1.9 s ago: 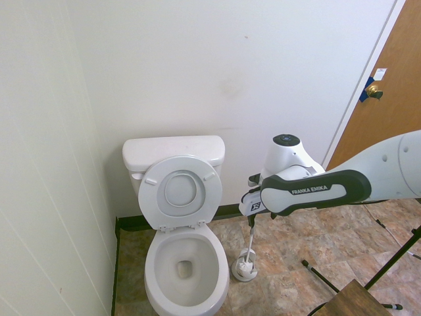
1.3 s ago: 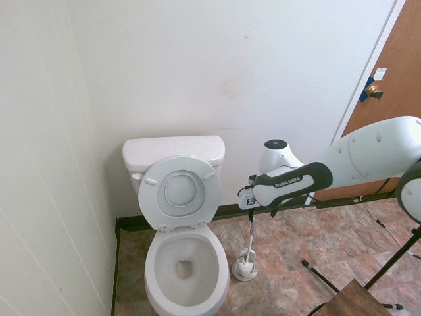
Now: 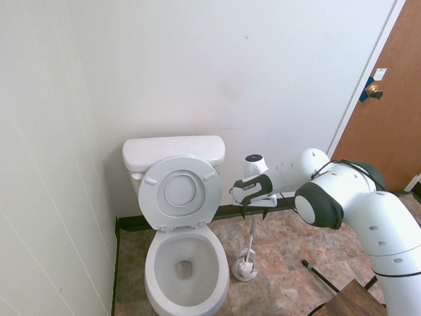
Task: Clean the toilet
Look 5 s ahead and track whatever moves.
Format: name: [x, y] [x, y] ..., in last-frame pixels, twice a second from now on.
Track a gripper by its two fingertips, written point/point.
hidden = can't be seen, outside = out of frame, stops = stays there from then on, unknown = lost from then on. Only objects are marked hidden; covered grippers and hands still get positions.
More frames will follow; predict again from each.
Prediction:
white toilet brush: [249, 248] [249, 248] [249, 248] [249, 248] [249, 248] [248, 248] [249, 248] [252, 246] [256, 244] [267, 238] [264, 224]
robot gripper: [244, 219]/[264, 220] [243, 223]/[262, 223] [244, 228]/[262, 228] [246, 229]/[259, 229] [247, 229]/[257, 229] [249, 228]/[254, 228] [250, 228]/[254, 228] [253, 227]/[257, 227] [258, 225]/[262, 225] [269, 218]/[273, 218] [266, 203]/[271, 203]

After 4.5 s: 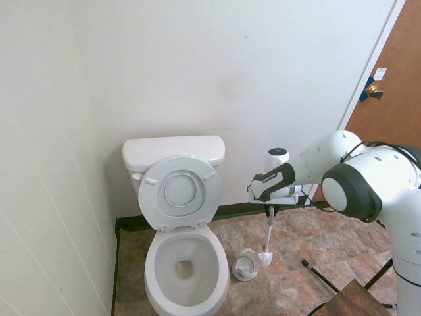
white toilet brush: [268, 239] [264, 225] [252, 217] [238, 212] [209, 224] [190, 231] [182, 240] [178, 246] [170, 250] [172, 257] [185, 266]
robot gripper: [269, 219]/[273, 219] [266, 204]/[271, 204] [256, 195]/[261, 195] [244, 188]/[250, 188] [214, 199]/[219, 200] [192, 210]/[197, 211] [182, 222]/[188, 222] [177, 230]/[182, 230] [166, 235]/[171, 235] [167, 243]/[172, 243] [183, 248]/[188, 248]

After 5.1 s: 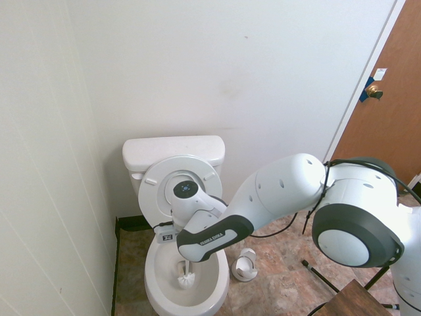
white toilet brush: [187, 267] [199, 248] [190, 243] [177, 248] [185, 236] [198, 219] [224, 207] [245, 209] [253, 217] [256, 230] [255, 247]
robot gripper: [185, 249]/[190, 249] [199, 230]/[204, 231] [190, 226]/[195, 226] [175, 230]/[181, 231] [184, 216]/[190, 217] [200, 198]/[205, 199] [227, 186]/[232, 186] [246, 188]/[252, 189] [255, 197]/[260, 198] [257, 211]/[262, 212] [256, 228]/[261, 229]

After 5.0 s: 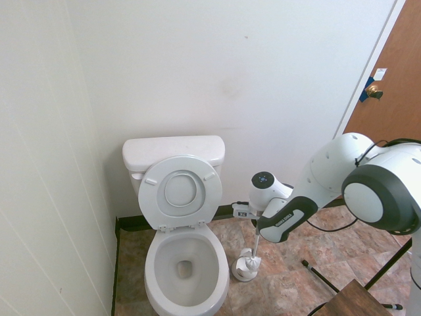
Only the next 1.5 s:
white toilet brush: [255, 247] [251, 249] [249, 251] [247, 250]
robot gripper: [256, 228]/[261, 229] [252, 230]/[257, 231] [250, 231]/[255, 232] [246, 229]/[251, 231]

